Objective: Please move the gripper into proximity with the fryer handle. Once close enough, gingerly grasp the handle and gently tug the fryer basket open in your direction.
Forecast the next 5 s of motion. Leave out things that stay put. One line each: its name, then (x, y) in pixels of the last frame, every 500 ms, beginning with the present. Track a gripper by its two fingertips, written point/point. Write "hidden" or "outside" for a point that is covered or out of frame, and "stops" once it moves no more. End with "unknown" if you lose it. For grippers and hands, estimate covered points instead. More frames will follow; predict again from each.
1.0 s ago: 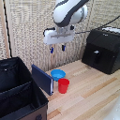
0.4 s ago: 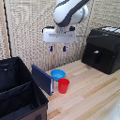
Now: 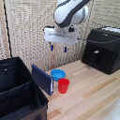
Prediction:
gripper: (65, 51)/(53, 50) (66, 53)/(56, 50) (69, 55)/(61, 52) (71, 55)/(63, 52) (75, 56)/(67, 53) (81, 56)/(73, 52) (88, 55)/(80, 52) (94, 56)/(87, 53) (98, 57)/(91, 54) (101, 58)/(93, 54) (100, 59)/(92, 57)

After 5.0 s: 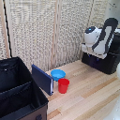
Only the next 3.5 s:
black air fryer basket: (102, 57) (102, 57) (102, 57) (99, 58) (96, 59) (94, 61) (91, 64) (91, 65)
gripper: (100, 59)/(92, 57) (98, 59)/(94, 58) (97, 60)/(94, 59) (94, 61)/(90, 59) (89, 61)/(85, 59) (85, 63)/(81, 62) (82, 69)/(78, 67) (83, 69)/(78, 67)

